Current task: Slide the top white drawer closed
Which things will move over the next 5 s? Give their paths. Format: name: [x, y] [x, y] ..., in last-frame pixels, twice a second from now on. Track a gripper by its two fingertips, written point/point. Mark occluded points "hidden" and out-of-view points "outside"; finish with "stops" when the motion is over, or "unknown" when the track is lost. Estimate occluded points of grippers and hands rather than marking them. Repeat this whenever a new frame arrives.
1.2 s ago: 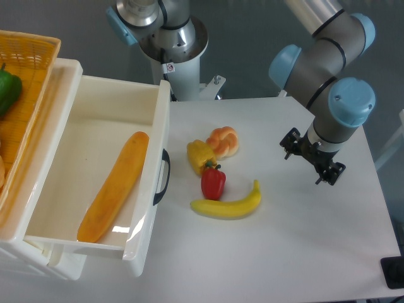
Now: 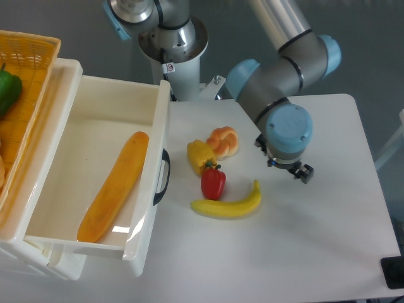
top white drawer: [100, 172] [100, 172] [100, 172] [100, 172] [98, 171] [92, 170] [77, 168] [57, 166] [41, 165] [29, 165] [21, 166]
long orange baguette: [114, 187] [114, 187] [114, 187] [114, 187] [112, 187] [107, 185] [88, 184] [66, 182] [49, 181] [42, 181] hidden
gripper: [297, 173]/[270, 152] [253, 178]/[230, 168] [208, 189]/[207, 189] [185, 188]/[185, 188] [172, 167]/[172, 167] [168, 166]/[168, 166] [148, 165]/[148, 165] [126, 160]/[126, 160] [110, 159]/[110, 159] [98, 159]/[98, 159] [90, 160]/[90, 160]

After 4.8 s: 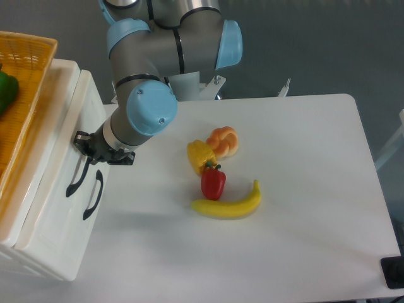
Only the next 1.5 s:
gripper: [93, 161]/[93, 161] [102, 164]/[84, 157] [155, 169]/[117, 159] [234, 171]/[196, 162]

